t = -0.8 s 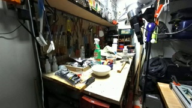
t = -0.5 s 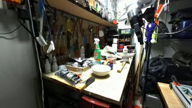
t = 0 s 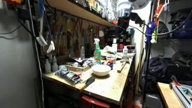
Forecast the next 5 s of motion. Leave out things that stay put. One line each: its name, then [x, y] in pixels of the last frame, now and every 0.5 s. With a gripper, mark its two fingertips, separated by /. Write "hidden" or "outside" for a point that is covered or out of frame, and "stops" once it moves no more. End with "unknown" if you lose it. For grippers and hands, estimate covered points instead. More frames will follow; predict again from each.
gripper: [124, 45]/[118, 44] [111, 47]/[103, 48] [112, 49]/[103, 49] [109, 53]/[101, 54] [106, 55]/[98, 55] [106, 57]/[98, 57] [105, 61]/[98, 62] [105, 61]/[99, 62] [106, 61]/[100, 62] [105, 63]/[100, 63] [104, 64]/[99, 64]

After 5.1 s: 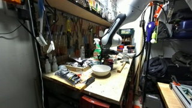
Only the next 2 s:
gripper: [104, 64]/[100, 64] [104, 63]/[103, 63] [104, 57]/[103, 57] [109, 53]/[108, 54] [113, 55]/[111, 55]

